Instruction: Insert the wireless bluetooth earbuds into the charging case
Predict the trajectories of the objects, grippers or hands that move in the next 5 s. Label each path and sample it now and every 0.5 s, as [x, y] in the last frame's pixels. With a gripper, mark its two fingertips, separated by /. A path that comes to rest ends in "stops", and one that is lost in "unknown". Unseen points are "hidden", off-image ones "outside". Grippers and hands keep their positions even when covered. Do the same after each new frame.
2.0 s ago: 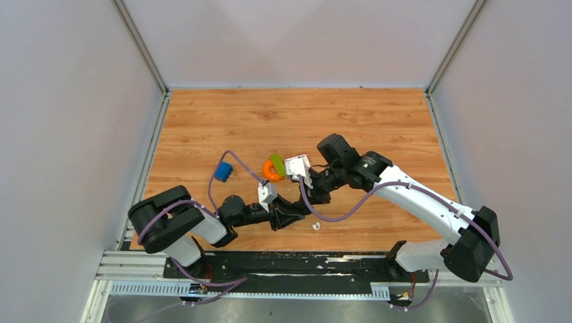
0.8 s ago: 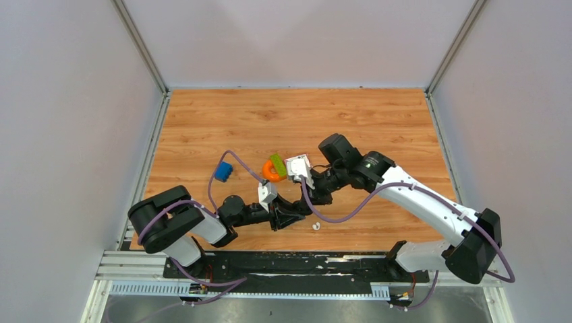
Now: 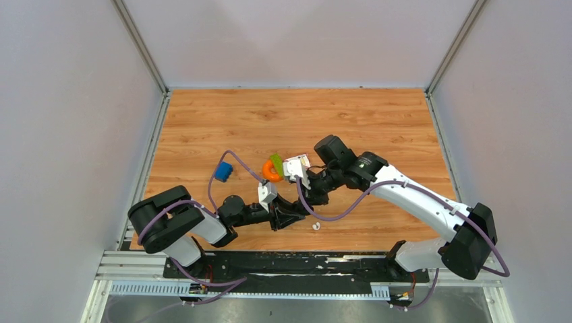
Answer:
black charging case: [302, 208] [302, 208] [303, 208] [303, 208] [304, 208] [303, 206] [305, 204] [319, 190] [331, 184] [337, 187] [331, 190]
robot's left gripper: [304, 211]/[305, 216] [304, 211]/[305, 216] [304, 210]/[305, 215] [304, 210]/[305, 215] [304, 211]/[305, 216] [303, 209]/[305, 214] [305, 205]/[306, 209] [312, 197]/[315, 200] [335, 189]/[338, 190] [337, 195]/[341, 194] [326, 194]/[334, 193]
robot's right gripper: [298, 206]/[298, 205] [297, 207]/[297, 205] [297, 208]/[297, 205] [304, 208]/[302, 198] [314, 223]/[311, 198] [311, 227]/[305, 201] [316, 202]/[320, 175] [325, 180]/[338, 156] [338, 160]/[358, 140] stops

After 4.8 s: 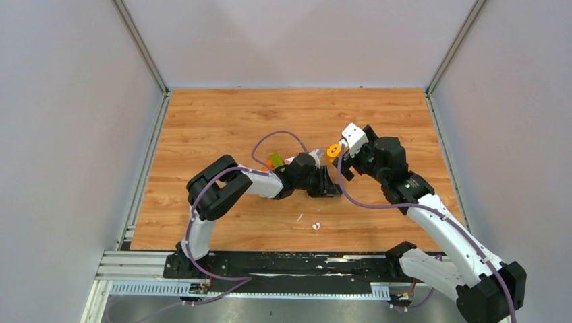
white charging case: hidden [264, 188] [264, 188] hidden hidden hidden hidden [294, 211] [294, 211] hidden [280, 206]
robot's left gripper: [333, 195]/[338, 194] [307, 191]/[316, 193] [250, 188]/[261, 190] [243, 186]/[258, 188] [261, 185]/[275, 186] [271, 201]/[280, 200] [289, 203]/[302, 202] [261, 192]/[272, 190] [239, 191]/[251, 189] [231, 189]/[244, 187] [231, 189]/[244, 188]
robot's right gripper: [339, 161]/[359, 141] [339, 162]/[359, 141] [318, 183]/[326, 161] [306, 186]/[311, 168] [310, 187]/[314, 167] [312, 186]/[316, 166] [314, 183]/[320, 164] [303, 203]/[310, 190] [295, 222]/[301, 211] [284, 222]/[291, 210] [276, 216]/[285, 201]

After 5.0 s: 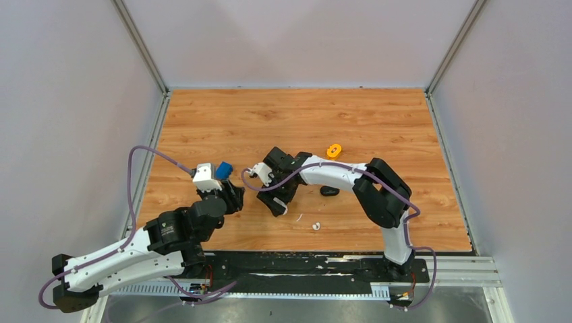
robot's left gripper: [231, 189]/[244, 188] [231, 189]/[243, 188] [231, 189]/[243, 188] [239, 186]/[254, 188] [279, 190]/[291, 198] [293, 192]/[301, 198] [300, 198]/[305, 201] [292, 200]/[295, 203] [287, 205]/[289, 211] [290, 209]/[291, 215] [291, 210]/[293, 216]
robot's right gripper: [276, 215]/[284, 200] [276, 212]/[283, 198] [278, 208]/[283, 198] [306, 215]/[308, 205] [302, 206]/[302, 194] [303, 206]/[302, 194] [302, 206]/[302, 194] [303, 194]/[304, 174] [301, 212]/[298, 200] [297, 219]/[295, 211] [297, 217]/[295, 212]

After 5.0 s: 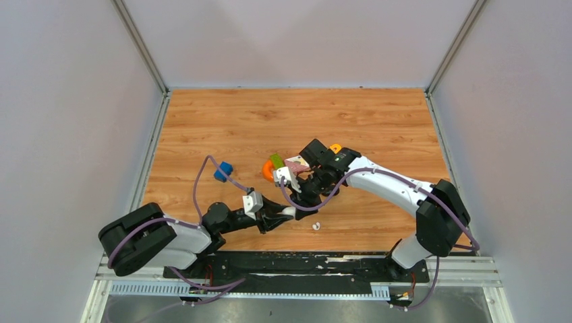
white charging case: [287, 212] [288, 210] [289, 209] [290, 210] [290, 209] [290, 209] [292, 214] [297, 214] [296, 209] [288, 198] [285, 193]
robot's left gripper: [291, 210]/[293, 216] [292, 207]/[295, 217] [294, 209]/[296, 217] [294, 210]/[296, 218] [293, 209]/[296, 218] [294, 209]/[296, 214] [297, 215]/[298, 220] [297, 216]/[299, 221] [296, 213]/[297, 219] [289, 202]/[291, 207] [284, 198]/[287, 202]
robot's right gripper: [297, 217]/[295, 211] [297, 213]/[296, 207] [298, 213]/[296, 207] [298, 214]/[297, 207] [298, 213]/[297, 207] [298, 213]/[297, 207] [300, 221]/[297, 210] [302, 214]/[300, 205] [312, 195]/[311, 184] [321, 192]/[321, 185] [322, 197]/[321, 189]

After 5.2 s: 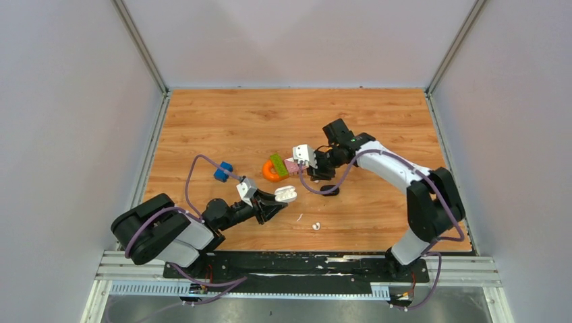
white charging case: [285, 194] [285, 194] [285, 194] [285, 194] [285, 195] [286, 195] [287, 196] [289, 200] [292, 208] stops
white earbud: [316, 227] [316, 227] hidden hidden hidden hidden [313, 228] [299, 218] hidden hidden hidden
robot's left gripper: [285, 198]/[287, 203] [285, 199]/[287, 203] [285, 199]/[287, 203] [285, 199]/[287, 203] [285, 199]/[287, 204] [285, 200]/[287, 204] [286, 200]/[288, 204] [289, 204]/[291, 209] [293, 211]/[294, 216] stops
robot's right gripper: [312, 179]/[312, 173] [320, 195]/[319, 190] [322, 228]/[320, 223] [319, 231]/[316, 226] [317, 231]/[314, 225] [314, 226]/[313, 223] [313, 222]/[312, 220] [302, 217]/[302, 215] [300, 210]/[299, 209] stops

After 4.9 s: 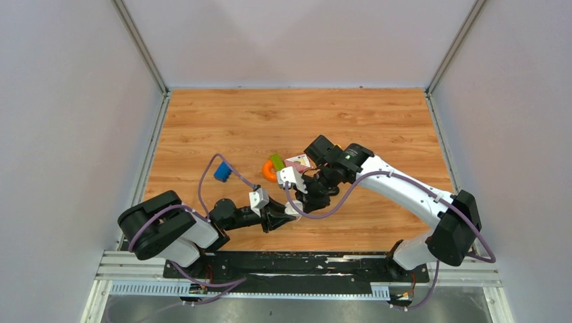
white earbud: hidden hidden hidden hidden hidden hidden [317, 178] [317, 179] [317, 185] [317, 190] [317, 191]
robot's right gripper: [305, 212]/[304, 211] [303, 211]/[303, 209] [302, 211]/[302, 208] [306, 212]/[304, 207] [320, 185]/[320, 182] [317, 182]/[317, 179] [318, 171]/[318, 170] [319, 172]/[319, 170] [320, 180]/[321, 178] [323, 186]/[324, 184] [323, 188]/[323, 183]

